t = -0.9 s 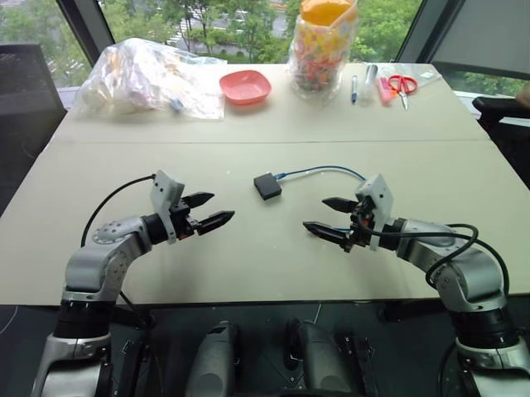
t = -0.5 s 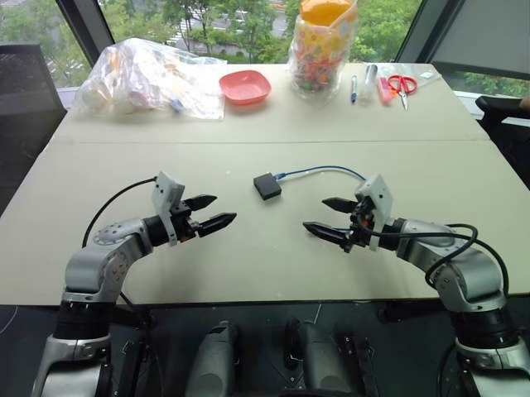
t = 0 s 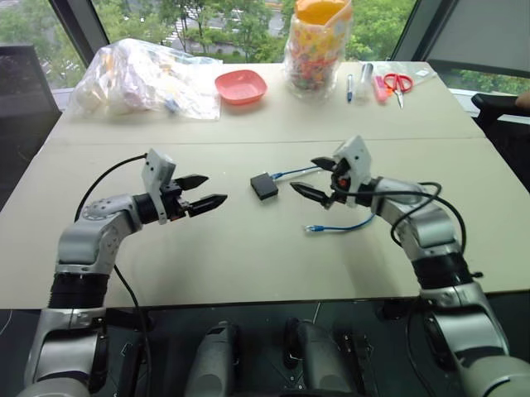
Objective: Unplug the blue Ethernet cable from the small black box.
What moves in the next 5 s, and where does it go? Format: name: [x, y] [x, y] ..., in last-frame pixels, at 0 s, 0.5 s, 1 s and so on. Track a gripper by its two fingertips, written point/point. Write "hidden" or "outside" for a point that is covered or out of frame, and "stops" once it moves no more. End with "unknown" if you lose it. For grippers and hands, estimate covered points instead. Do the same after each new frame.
small black box: [264, 186] [260, 186] [249, 188] [254, 146] [250, 125] [249, 122] [249, 122] [248, 122] stops
blue Ethernet cable: [335, 194] [330, 194] [321, 194] [330, 181] [330, 174] [329, 171] [328, 169] [326, 164] [327, 163] [328, 162] [337, 164]
left gripper: [209, 177]/[228, 196] [205, 187]/[224, 205] [205, 185]/[226, 202] [200, 158]/[220, 168] [219, 127]/[233, 130] [246, 124]/[255, 128] [258, 123]/[264, 127] stops
right gripper: [311, 160]/[289, 183] [296, 165]/[282, 180] [267, 175]/[259, 185] [270, 138]/[268, 143] [269, 114]/[269, 119] [270, 109]/[268, 116] [268, 112]/[266, 117] [261, 120]/[260, 119] [264, 114]/[262, 112] [266, 111]/[264, 108] [282, 115]/[279, 112]

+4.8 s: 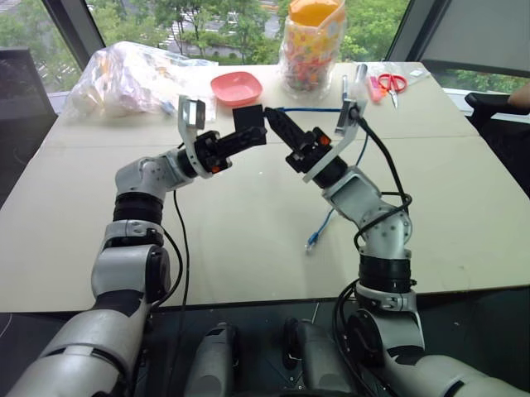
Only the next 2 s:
small black box: [249, 126] [244, 125] [255, 132] [273, 154] [264, 174]
blue Ethernet cable: [328, 161] [350, 167] [368, 185] [366, 197] [361, 198]
left gripper: [261, 127]/[267, 131] [255, 126]/[260, 130] [261, 132]/[269, 138] [272, 150]/[283, 157] [257, 156]/[276, 172]
right gripper: [267, 111]/[264, 108] [304, 121]/[301, 119] [344, 143]/[340, 145] [338, 166]/[316, 171] [344, 166]/[315, 172]

